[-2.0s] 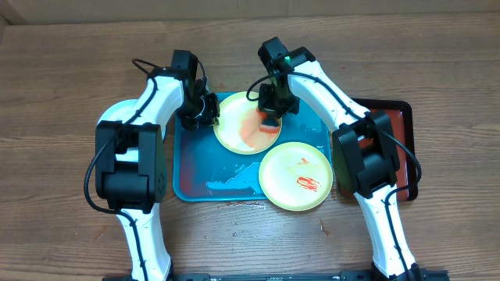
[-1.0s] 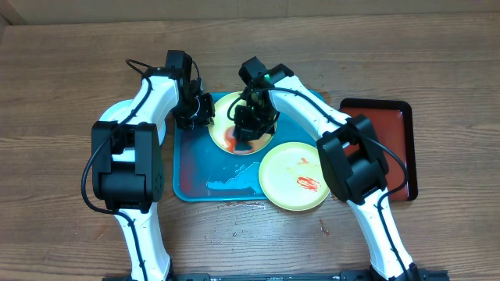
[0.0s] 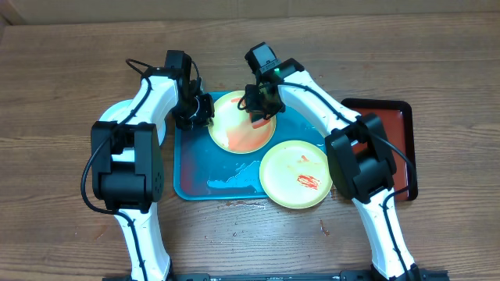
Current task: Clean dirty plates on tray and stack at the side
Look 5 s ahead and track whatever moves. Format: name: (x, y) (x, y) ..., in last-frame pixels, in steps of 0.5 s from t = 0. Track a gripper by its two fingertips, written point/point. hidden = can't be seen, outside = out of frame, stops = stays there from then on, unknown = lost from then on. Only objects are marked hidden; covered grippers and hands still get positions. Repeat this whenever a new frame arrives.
yellow plate with orange smear: (241, 122) (241, 123) (241, 122) (236, 122) (211, 105) (206, 100) (202, 95) (198, 92) (204, 101) (162, 101) (122, 118)
orange and green sponge: (260, 117) (236, 130) (257, 137) (274, 116) (331, 97) (334, 98) (337, 99) stops
robot's left gripper: (210, 124)/(210, 124) (210, 124)/(210, 124) (210, 124)/(210, 123) (202, 124)/(202, 124) (176, 103)/(176, 103) (181, 98)/(181, 98) (180, 88)/(180, 88) (182, 84)/(182, 84) (187, 91)/(187, 91) (131, 111)/(131, 111) (97, 142)/(97, 142)
robot's right gripper: (255, 110)/(255, 110) (234, 131)/(234, 131) (264, 133)/(264, 133) (280, 101)/(280, 101) (338, 88)/(338, 88) (341, 88)/(341, 88) stops

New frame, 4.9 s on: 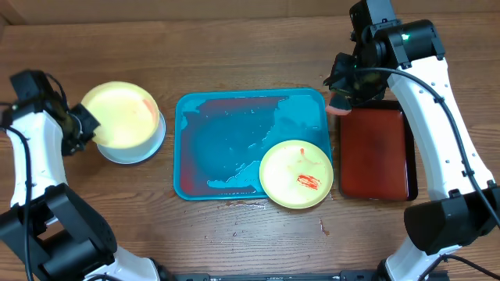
yellow plate with orange smear: (120, 115) (130, 131) stops
yellow plate with red streak: (296, 175) (296, 175) (296, 175) (296, 175) (296, 175) (296, 175) (296, 175) (288, 171) (254, 143) stops
orange and green sponge: (338, 101) (338, 101) (338, 101) (338, 101) (338, 101) (338, 100) (338, 100) (336, 95) (290, 106) (281, 130) (276, 140)
robot's left gripper: (92, 137)/(92, 137) (97, 153)/(107, 144) (154, 124)/(169, 117) (235, 140)/(255, 142) (251, 157)/(268, 159) (253, 160)/(266, 162) (258, 161)/(268, 163) (256, 157)/(256, 157) (223, 138)/(223, 138) (221, 139)/(221, 139) (221, 142)/(221, 142)
robot's right gripper: (342, 90)/(342, 90) (342, 91)/(342, 91) (342, 91)/(342, 91) (342, 90)/(342, 90) (342, 90)/(342, 90) (342, 90)/(342, 90) (341, 89)/(341, 89) (338, 86)/(338, 86) (290, 100)/(290, 100) (283, 130)/(283, 130) (277, 133)/(277, 133)

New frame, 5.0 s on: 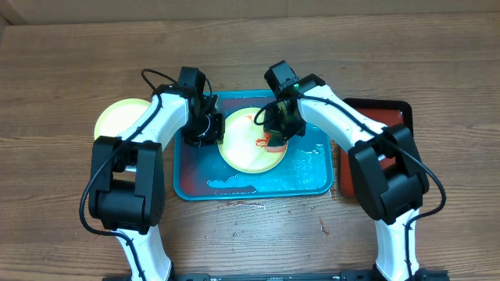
yellow plate with red streak: (252, 140) (252, 141) (260, 143) (260, 137) (260, 136) (259, 141) (264, 138) (263, 138) (262, 137) (256, 139) (232, 127)
orange and green sponge: (276, 140) (248, 143) (277, 149) (280, 135) (257, 137) (261, 156) (286, 144) (270, 144) (253, 144) (270, 135) (325, 99)
robot's left gripper: (221, 142)/(221, 142) (221, 143)/(221, 143) (227, 142)/(227, 142) (229, 140)/(229, 140) (226, 141)/(227, 141) (227, 140)/(227, 140) (229, 141)/(230, 141) (229, 140)/(229, 140) (228, 141)/(228, 141) (224, 138)/(224, 138) (199, 116)/(199, 116)
robot's right gripper: (277, 133)/(277, 133) (246, 140)/(246, 140) (275, 147)/(275, 147) (289, 129)/(289, 129) (251, 130)/(251, 130) (262, 153)/(262, 153) (296, 137)/(297, 137) (270, 118)/(270, 118) (251, 143)/(251, 143) (267, 137)/(268, 137) (329, 93)/(329, 93)

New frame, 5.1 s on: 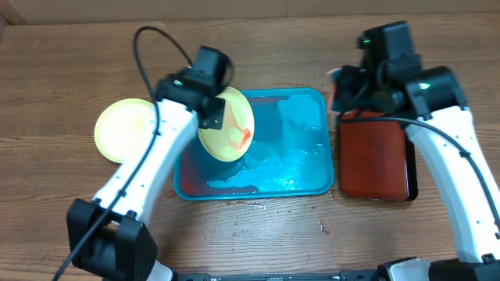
yellow plate with red streak: (226, 124) (232, 116) (237, 121) (241, 127) (241, 130) (234, 128) (228, 126) (227, 126) (227, 126) (225, 122) (207, 99)
orange and green sponge: (337, 91) (364, 97) (365, 99) (365, 100) (367, 110) (369, 131) (371, 152) stops
robot's left gripper: (199, 114)/(199, 114) (213, 103)/(213, 103) (215, 90)/(215, 90) (215, 89)/(215, 89) (212, 112)/(212, 112) (211, 109)/(211, 109) (209, 106)/(211, 106) (193, 104)/(207, 107) (194, 114)/(207, 118) (200, 117)/(200, 117) (182, 82)/(182, 82)
robot's right gripper: (346, 90)/(346, 90) (368, 94)/(368, 94) (369, 95)/(369, 95) (370, 95)/(370, 95) (370, 103)/(371, 103) (371, 136)/(371, 136) (373, 147)/(385, 151) (362, 142)/(384, 151) (360, 142)/(383, 151) (357, 143)/(382, 153) (353, 130)/(388, 144)

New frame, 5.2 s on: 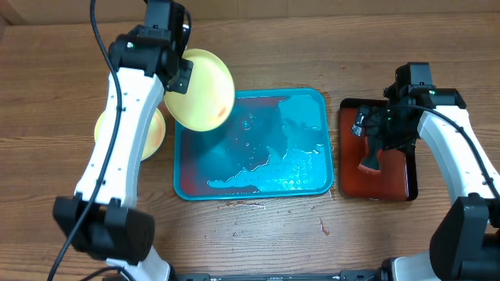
yellow plate with red streak: (199, 90) (199, 85) (215, 96) (196, 105) (125, 113) (125, 127) (129, 130) stops
robot's left gripper: (164, 76)/(164, 76) (187, 82)/(187, 82) (201, 87)/(201, 87) (165, 99)/(165, 99) (82, 125)/(82, 125) (100, 146)/(100, 146) (97, 150)/(113, 135) (112, 111)/(147, 95) stops
robot's right gripper: (353, 130)/(388, 144) (353, 130)/(388, 144) (353, 130)/(388, 144) (353, 130)/(388, 144) (353, 130)/(388, 144) (353, 131)/(388, 145) (354, 130)/(390, 145) (384, 106)/(429, 123) (402, 119)/(451, 137) (432, 32)/(487, 44) (419, 60)/(471, 61)

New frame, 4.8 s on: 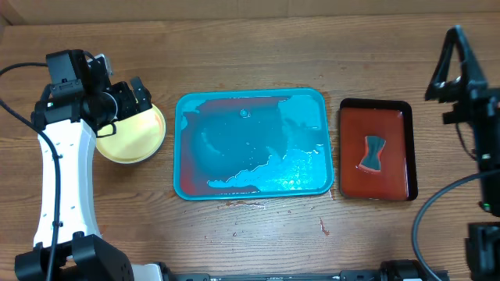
robot's left gripper: (112, 111)/(148, 95) (113, 112)/(148, 95) (113, 112)/(148, 95) (113, 112)/(148, 95) (113, 112)/(148, 95) (113, 112)/(148, 95) (109, 107)/(145, 92) (117, 135)/(157, 127) (145, 157)/(187, 163) (145, 161)/(188, 168) (145, 161)/(188, 168)
robot's right gripper: (451, 31)/outside (391, 112)/(435, 109) (372, 147)/(411, 142) (364, 153)/(401, 152) (362, 156)/(398, 157) stops

